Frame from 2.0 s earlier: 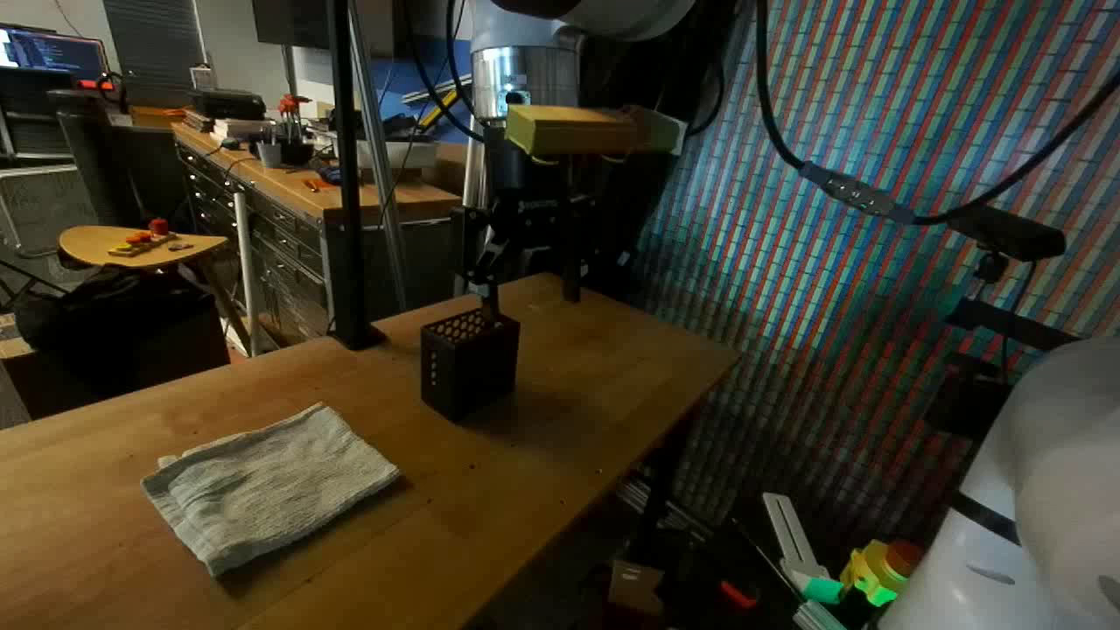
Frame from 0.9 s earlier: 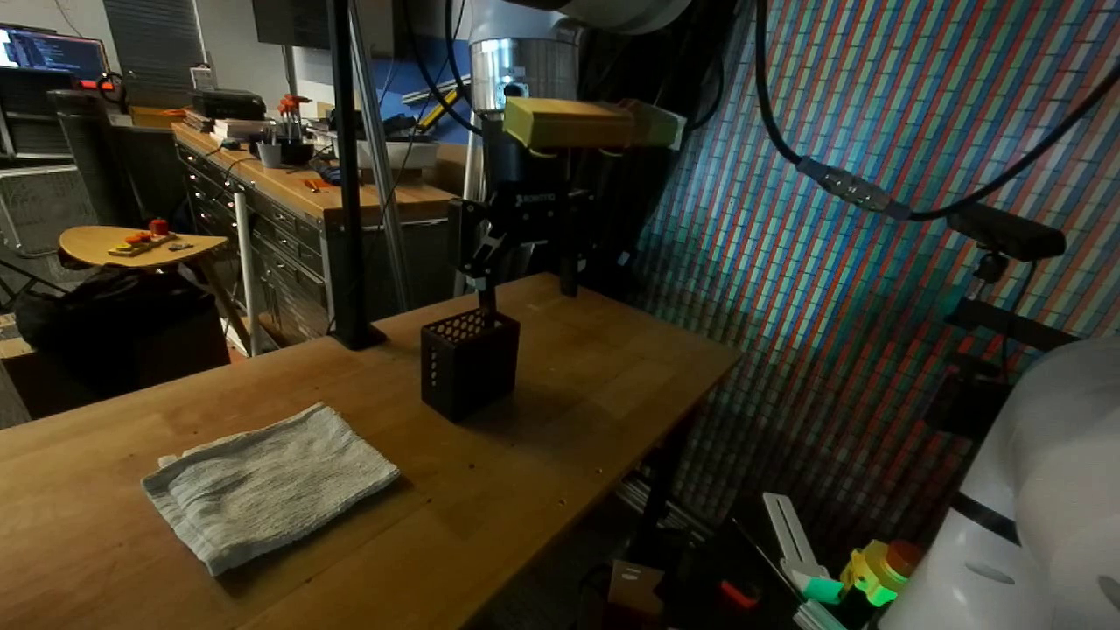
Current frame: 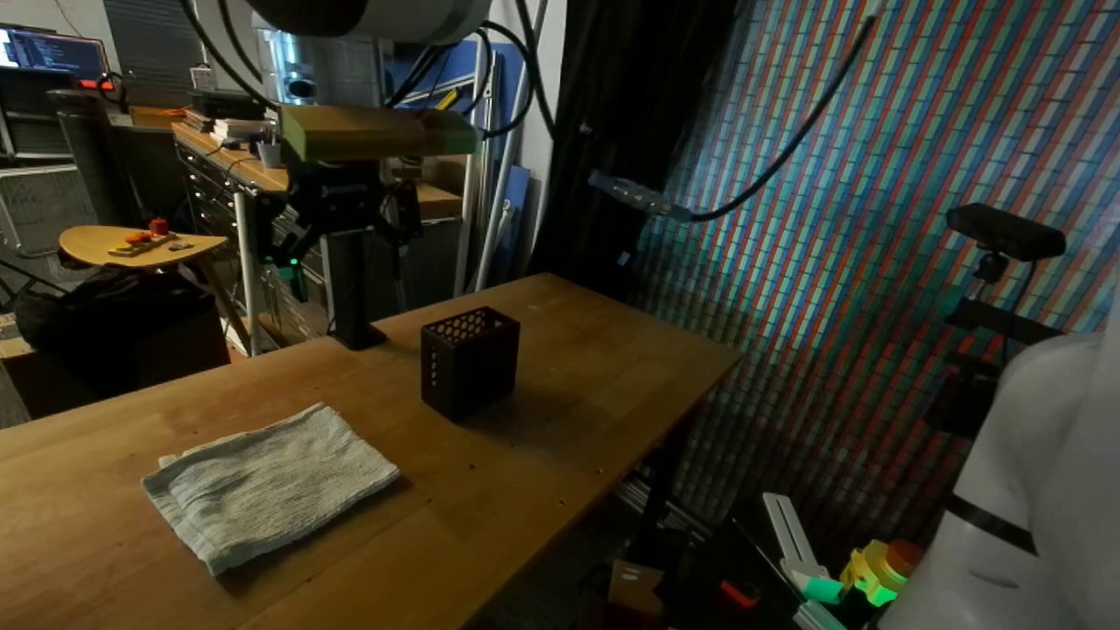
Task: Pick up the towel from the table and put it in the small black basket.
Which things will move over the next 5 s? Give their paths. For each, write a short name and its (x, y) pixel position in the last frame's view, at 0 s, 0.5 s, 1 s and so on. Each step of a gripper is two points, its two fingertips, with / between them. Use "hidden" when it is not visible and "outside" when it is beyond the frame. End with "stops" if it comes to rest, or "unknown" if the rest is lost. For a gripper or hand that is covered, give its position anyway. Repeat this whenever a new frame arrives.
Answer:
light grey towel: (269, 485) (269, 485) (269, 485) (269, 485) (269, 485) (264, 488) (271, 464) (282, 434) (292, 404) (375, 314) (433, 306)
gripper: (390, 276)/(307, 296) (346, 291)/(272, 315) (324, 348)/(258, 375) (297, 419)/(227, 451) (277, 466)/(205, 504) (265, 486)/(212, 518) (239, 499)/(226, 508) (246, 485)/(246, 485) (284, 395)/(284, 395) (378, 302)/(378, 302) (448, 291)/(448, 291)

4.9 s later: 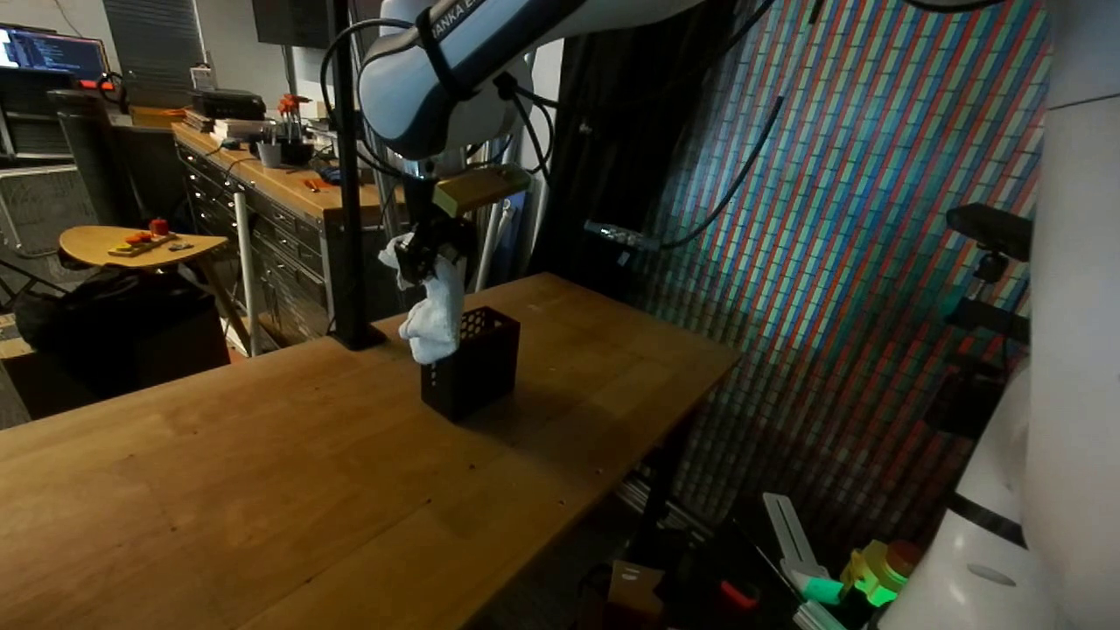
light grey towel: (431, 303) (449, 324) (453, 331) (451, 333) (447, 335) (443, 343) (435, 349) (423, 353) (413, 357) stops
small black basket: (469, 362) (469, 362) (469, 363) (469, 364) (467, 367) (464, 374) (456, 381) (445, 386) (436, 390) stops
gripper: (442, 289)/(442, 289) (470, 321)/(470, 321) (478, 333)/(478, 333) (471, 338)/(471, 338) (466, 346)/(466, 346) (473, 351)/(458, 355) (483, 349)/(440, 359) (460, 336)/(409, 347) (462, 327)/(407, 341) (475, 290)/(423, 306) (451, 290)/(426, 298)

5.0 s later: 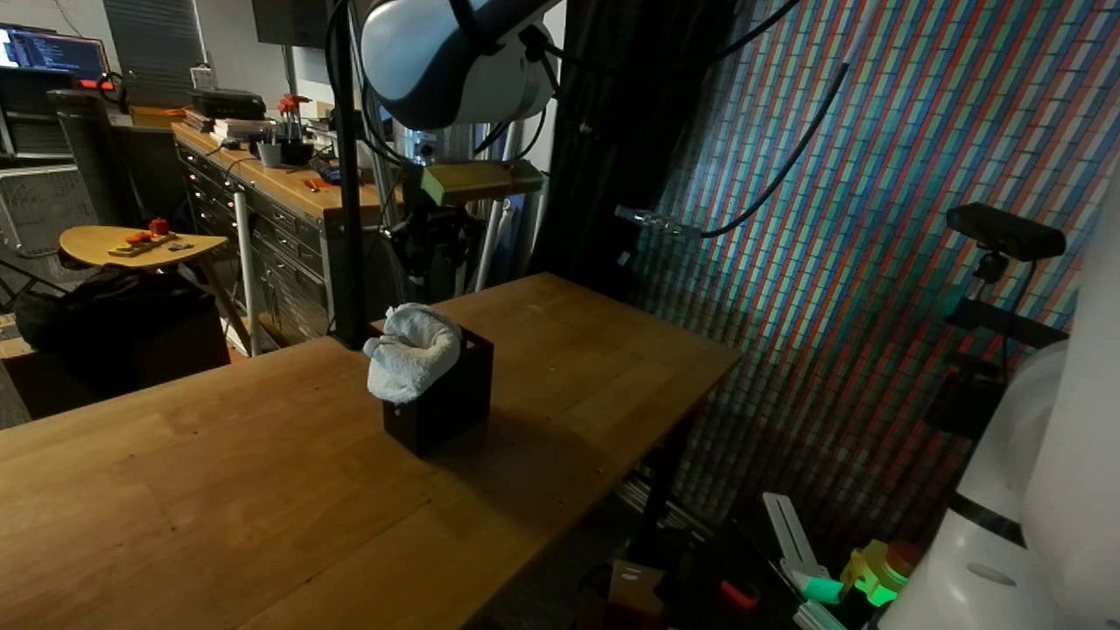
light grey towel: (413, 357) (413, 357) (412, 360) (406, 365) (393, 373) (386, 380) (388, 378) (392, 372) stops
small black basket: (436, 390) (436, 390) (436, 391) (431, 395) (416, 410) (410, 420) (412, 416) (415, 408) stops
gripper: (451, 290)/(426, 298) (437, 313)/(437, 313) (433, 335)/(432, 335) (422, 358)/(422, 358) (409, 397)/(409, 397) (397, 426)/(396, 426) (408, 411)/(407, 411) (431, 336)/(430, 336) (418, 312)/(418, 312) (382, 295)/(382, 295) (357, 314)/(356, 314)

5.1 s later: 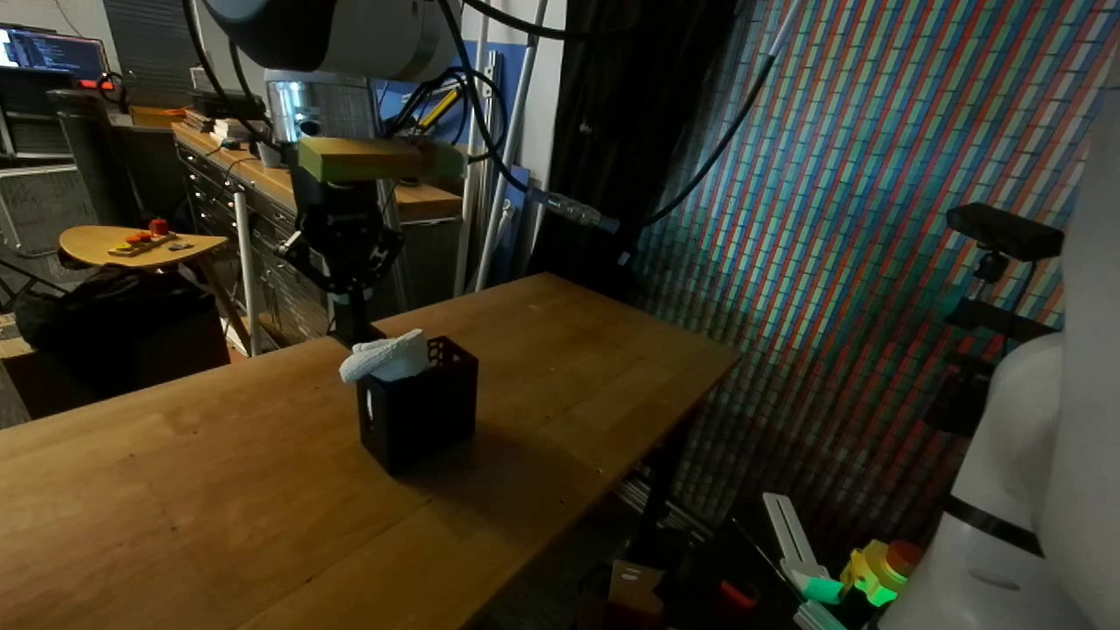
gripper: (360, 321)/(359, 321) (374, 341)/(373, 341) (384, 347)/(383, 347) (392, 348)/(392, 348) (400, 354)/(400, 354) (412, 361)/(411, 361) (415, 368)/(414, 368) (416, 370)/(415, 371) (418, 373)/(417, 373) (414, 394)/(413, 394) (414, 403)/(414, 403)

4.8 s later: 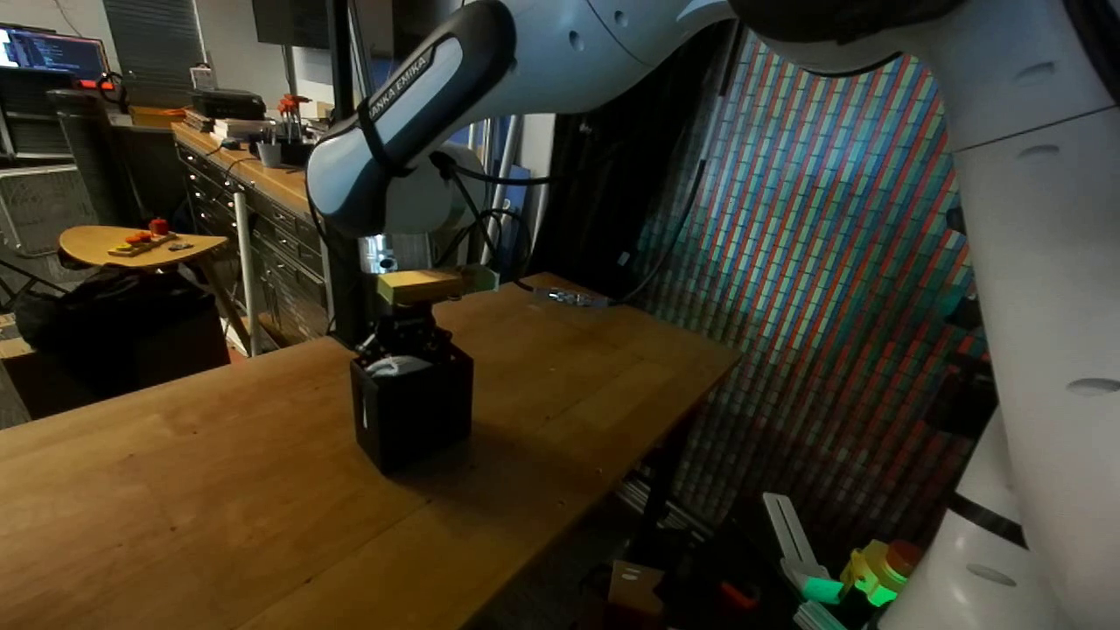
gripper: (414, 402)/(414, 403) (413, 400)/(413, 400) (412, 359)/(412, 360) (401, 332)/(401, 332) (377, 333)/(377, 334) (385, 355)/(384, 355) (401, 361)/(400, 361) (402, 363)/(401, 364) (401, 371)/(400, 371) stops

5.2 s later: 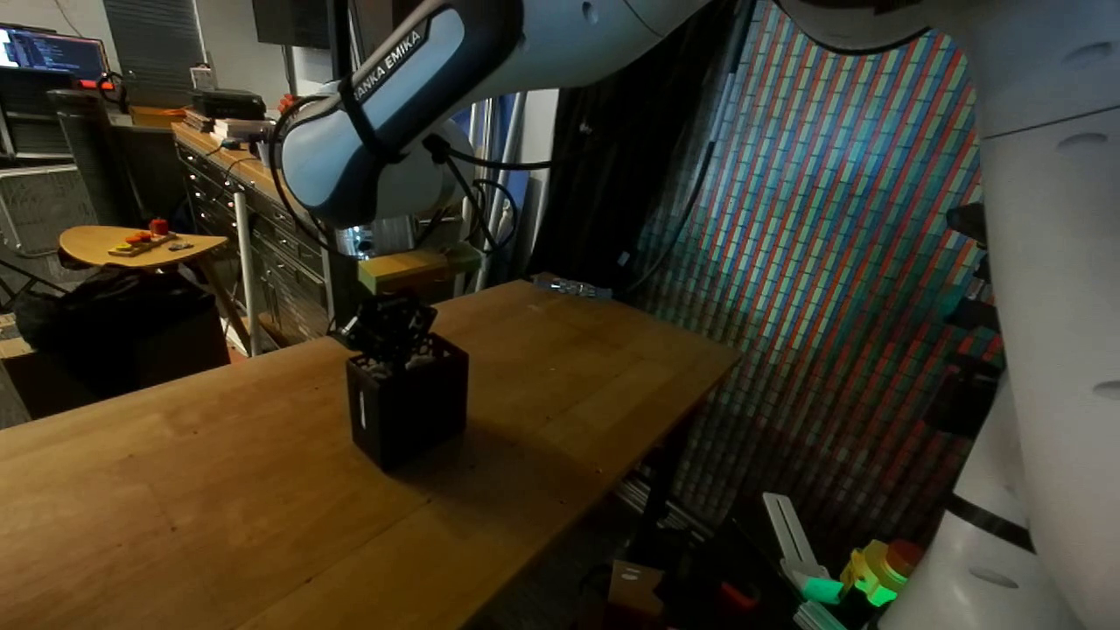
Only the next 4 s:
small black basket: (406, 401) (403, 401) (395, 401) (382, 404) stops
gripper: (402, 380)/(401, 381) (399, 388)/(399, 388) (392, 397)/(391, 397) (384, 406)/(383, 406) (376, 410)/(376, 410) (383, 393)/(382, 394) (403, 353)/(403, 353) (437, 324)/(437, 324) (454, 316)/(446, 317)

